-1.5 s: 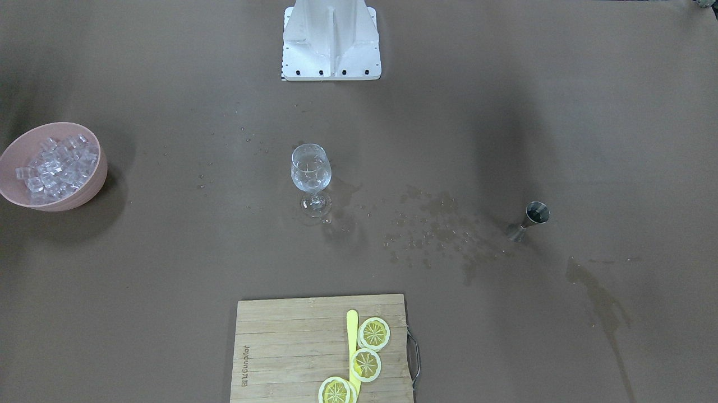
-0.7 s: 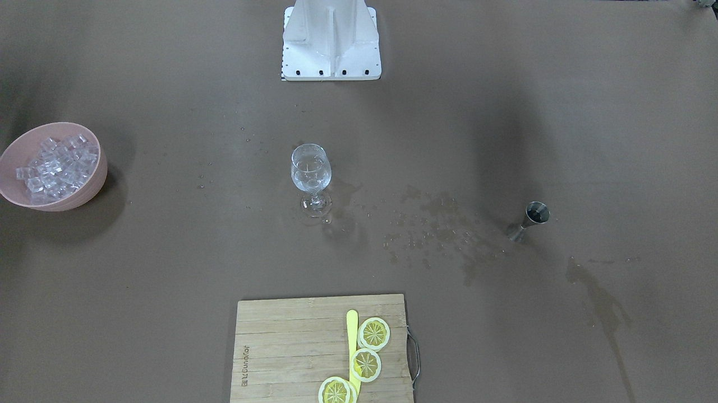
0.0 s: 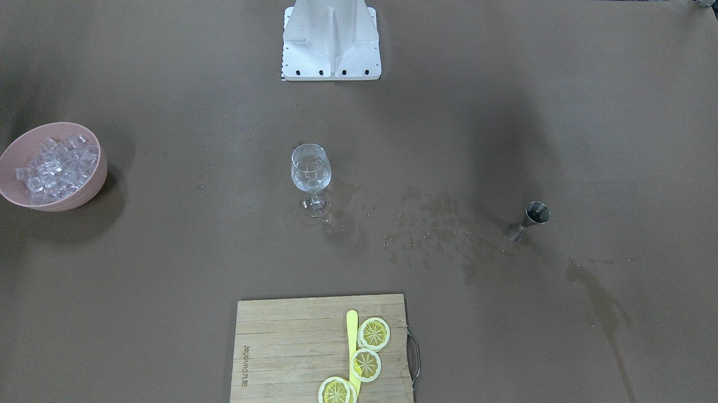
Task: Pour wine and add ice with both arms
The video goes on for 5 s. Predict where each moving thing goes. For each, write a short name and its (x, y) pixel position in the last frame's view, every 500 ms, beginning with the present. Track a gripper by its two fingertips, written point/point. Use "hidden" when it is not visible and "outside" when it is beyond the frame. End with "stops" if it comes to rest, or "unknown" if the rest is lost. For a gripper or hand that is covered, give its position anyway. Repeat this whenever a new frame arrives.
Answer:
robot's left gripper: outside outside outside/(694, 140) (640, 120)/(596, 126) (573, 122)/(533, 132) (549, 131)/(512, 144) (548, 152)/(514, 166) (547, 165)/(514, 179) (534, 178)/(502, 192) (528, 189)/(495, 204) (539, 199)/(507, 216)

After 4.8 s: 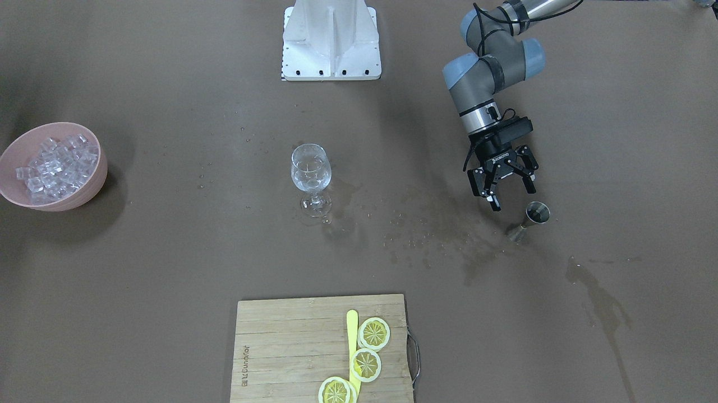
steel jigger: (530, 221) (530, 221) (530, 221) (530, 221) (527, 221) (522, 214) (509, 187) (476, 163) (427, 143) (377, 123) (360, 115)
robot's left gripper: (531, 194)/(499, 210) (546, 208)/(513, 225) (546, 217)/(513, 232) (546, 223)/(517, 237) (545, 229)/(523, 240) (529, 232)/(519, 236) (521, 215)/(511, 218) (471, 186)/(460, 187) (408, 164)/(396, 162) (375, 147)/(364, 145) (350, 129)/(339, 125)

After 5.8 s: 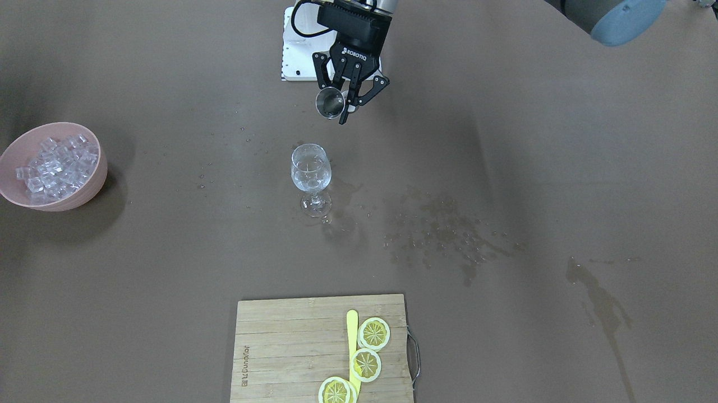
steel jigger: (334, 103) (334, 114) (330, 118) (325, 118) (323, 117) (324, 114) (326, 111) (327, 108) (329, 109) (345, 111) (371, 114)
robot's left gripper: (342, 125)/(332, 120) (344, 132)/(334, 128) (345, 133)/(335, 130) (346, 129)/(337, 126) (341, 125)/(332, 122) (350, 123)/(341, 120) (348, 119)/(339, 117) (350, 115)/(342, 113) (354, 116)/(347, 113) (351, 117)/(343, 114) (373, 121)/(363, 119)

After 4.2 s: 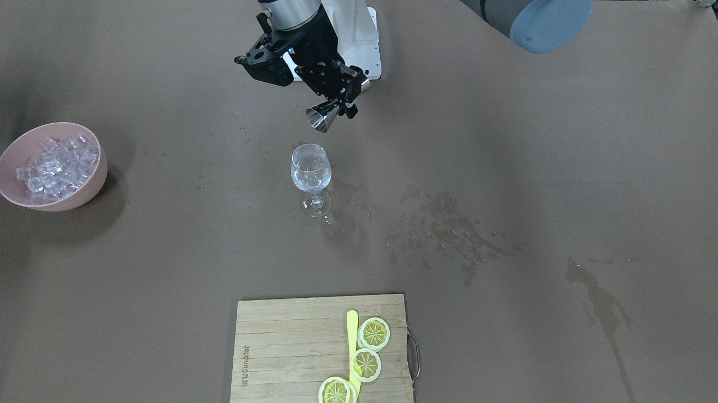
steel jigger: (330, 110) (356, 112) (382, 115) (408, 117) (469, 129) (486, 145) (489, 162) (493, 176) (500, 183) (506, 190) (507, 192)
robot's left gripper: (354, 116)/(346, 114) (359, 119)/(350, 116) (380, 122)/(370, 119) (427, 132)/(415, 132) (475, 149)/(464, 151) (486, 169)/(477, 172) (485, 182)/(476, 186) (502, 194)/(494, 198) (514, 203)/(507, 207) stops
robot's right gripper: outside outside outside outside outside outside outside (22, 145)/outside (28, 145)/outside stops

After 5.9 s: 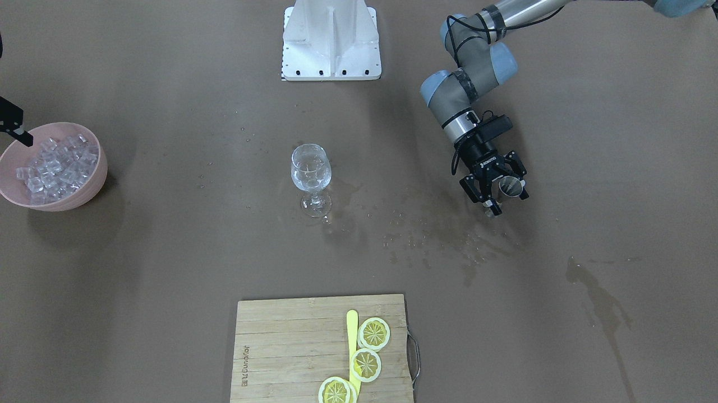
robot's left gripper: (526, 198)/(500, 213) (526, 187)/(495, 204) (525, 154)/(492, 170) (520, 127)/(479, 140) (549, 136)/(501, 147) (618, 157)/(562, 166) (649, 187)/(593, 196) (654, 192)/(600, 202) (659, 188)/(607, 201) (666, 186)/(613, 199) (672, 186)/(618, 199)
robot's right gripper: (32, 145)/outside (32, 145)/outside (32, 144)/outside (33, 145)/outside (45, 153)/outside (66, 160)/(15, 178) (74, 159)/(27, 177) (75, 156)/(29, 174) (73, 155)/(28, 173) (74, 158)/(33, 174) (69, 164)/(44, 173)

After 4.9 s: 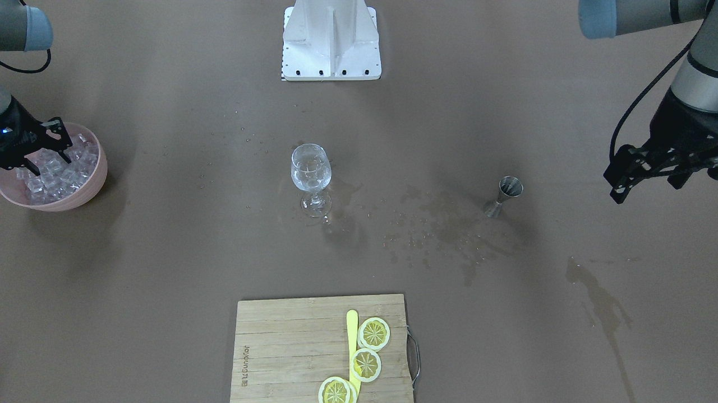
clear ice cube: (54, 167) (54, 167) (76, 161) (101, 154) (127, 147) (196, 143) (272, 141) (289, 144) (300, 146) (305, 152) (310, 173)
robot's left gripper: (672, 186)/(618, 199) (672, 186)/(618, 199) (681, 186)/(626, 200) outside/(669, 199) outside/(715, 198) outside/(717, 187) outside outside outside outside outside
robot's right gripper: (69, 163)/(44, 173) (67, 165)/(47, 173) (73, 160)/(61, 166) (77, 153)/(63, 159) (135, 148)/(121, 153) (225, 141)/(212, 145) (284, 144)/(271, 148) (307, 149)/(294, 153) (314, 148)/(301, 152) (317, 148)/(300, 153) (323, 141)/(277, 154)

